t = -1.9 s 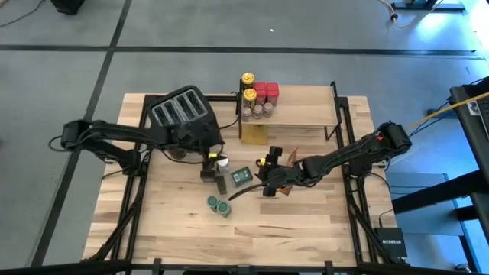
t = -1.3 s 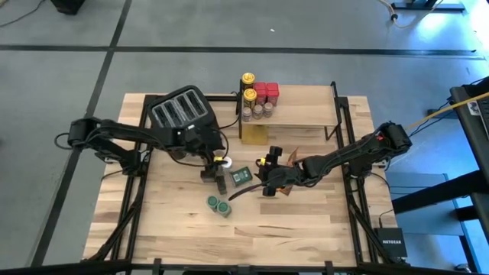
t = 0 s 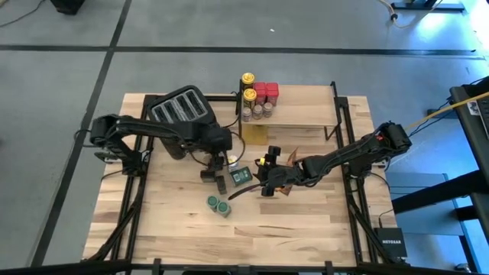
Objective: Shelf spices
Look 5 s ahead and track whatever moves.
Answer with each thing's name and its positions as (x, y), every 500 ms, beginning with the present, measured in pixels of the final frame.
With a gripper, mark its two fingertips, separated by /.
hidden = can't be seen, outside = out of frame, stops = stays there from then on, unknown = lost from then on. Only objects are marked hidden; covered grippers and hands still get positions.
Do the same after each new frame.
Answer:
tan paper cup: (208, 161) (202, 162) (198, 163) stops
robot's left gripper: (224, 143)/(225, 157) (218, 145)/(220, 158) (220, 147)/(221, 160) (222, 151)/(223, 157) (221, 148)/(222, 155) (226, 137)/(227, 144) (244, 124)/(245, 131) (265, 112)/(266, 120) (261, 129)/(261, 136) (257, 170)/(255, 177) (259, 183)/(257, 190)
robot's right gripper: (253, 173)/(255, 161) (253, 175)/(255, 162) (253, 175)/(255, 162) (254, 175)/(255, 162) (262, 175)/(264, 162) (277, 183)/(280, 170) (282, 187)/(286, 174) (283, 189)/(287, 175) (288, 182)/(294, 169) stops

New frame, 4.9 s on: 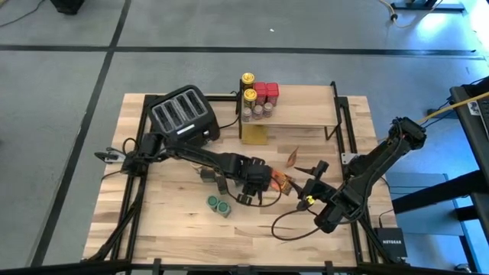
robot's left gripper: (259, 183)/(257, 190) (263, 181)/(260, 191) (257, 171)/(254, 184) (216, 133)/(219, 147) (196, 121)/(201, 134) stops
robot's right gripper: (288, 180)/(295, 168) (288, 180)/(295, 168) (285, 186)/(290, 173) (261, 193)/(262, 180) (256, 192)/(256, 179) (258, 193)/(258, 181) (257, 191)/(256, 182) (262, 193)/(261, 182) (267, 191)/(267, 179) (272, 194)/(272, 182) (273, 193)/(272, 184)

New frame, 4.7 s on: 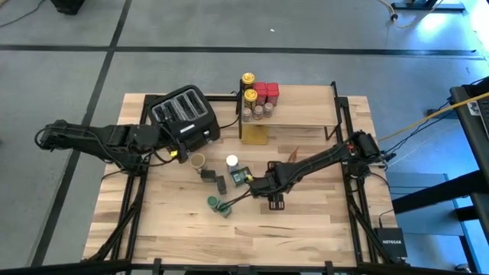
robot's right gripper: (273, 194)/(273, 182) (273, 193)/(272, 184) (274, 178)/(274, 168) (275, 132)/(277, 122) (281, 113)/(285, 104) (275, 111)/(280, 101) (280, 98)/(285, 88) (276, 78)/(283, 69) (278, 77)/(285, 68) (279, 120)/(283, 108) (277, 165)/(278, 153)

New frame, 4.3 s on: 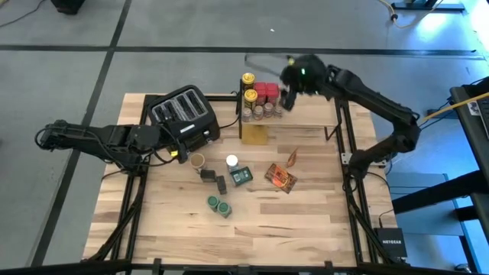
green-lidded spice jar: (213, 204) (213, 204) (213, 204) (213, 204) (213, 204) (213, 204) (213, 203) (211, 201) (210, 201) (208, 202) (203, 204)
robot's right gripper: (278, 89)/(283, 78) (281, 154)/(282, 141) (266, 169)/(267, 157) (250, 179)/(250, 164) (242, 196)/(238, 178) (224, 214)/(219, 195) (223, 214)/(218, 197) (221, 209)/(218, 197) (221, 210)/(218, 196) (216, 213)/(212, 195) (216, 207)/(214, 196)

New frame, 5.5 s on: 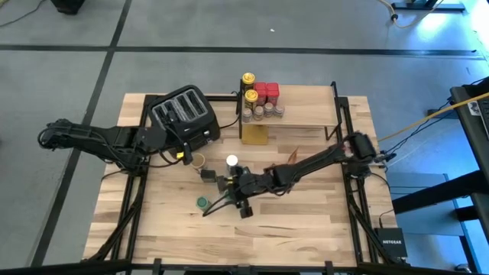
green-lidded spice jar: (230, 196) (256, 163) hidden hidden hidden (309, 93) hidden hidden hidden hidden hidden
robot's right gripper: (224, 202)/(222, 191) (248, 171)/(248, 159) (286, 113)/(292, 103) (307, 81)/(316, 76) (305, 84)/(313, 79) (301, 89)/(310, 83) (307, 81)/(316, 74) (287, 103)/(294, 92) (291, 101)/(297, 90) (302, 93)/(309, 83) (300, 95)/(307, 86)

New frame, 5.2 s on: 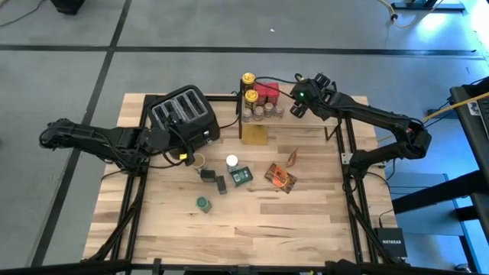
robot's right gripper: (300, 95)/(308, 85) (312, 95)/(320, 86) (309, 95)/(317, 87) (303, 101)/(310, 91) (300, 111)/(306, 101) (300, 112)/(308, 102) (305, 103)/(319, 95) (300, 108)/(317, 103) (299, 106)/(315, 99) (296, 110)/(312, 105) (299, 119)/(315, 111)

